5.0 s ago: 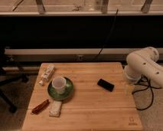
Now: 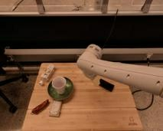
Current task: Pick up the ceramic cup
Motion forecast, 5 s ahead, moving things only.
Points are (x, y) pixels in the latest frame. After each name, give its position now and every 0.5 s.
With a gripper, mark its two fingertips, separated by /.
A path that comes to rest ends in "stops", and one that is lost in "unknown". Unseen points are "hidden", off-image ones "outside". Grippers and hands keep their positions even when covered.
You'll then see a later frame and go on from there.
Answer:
robot's right gripper: (95, 86)/(82, 73) (91, 86)/(77, 74) (85, 86)/(71, 75) (82, 86)/(67, 76) (79, 87)/(64, 78) (78, 89)/(62, 81) (75, 92)/(59, 84) (73, 93)/(58, 86) (71, 93)/(59, 88) (66, 92)/(63, 91) (66, 89)/(63, 88)

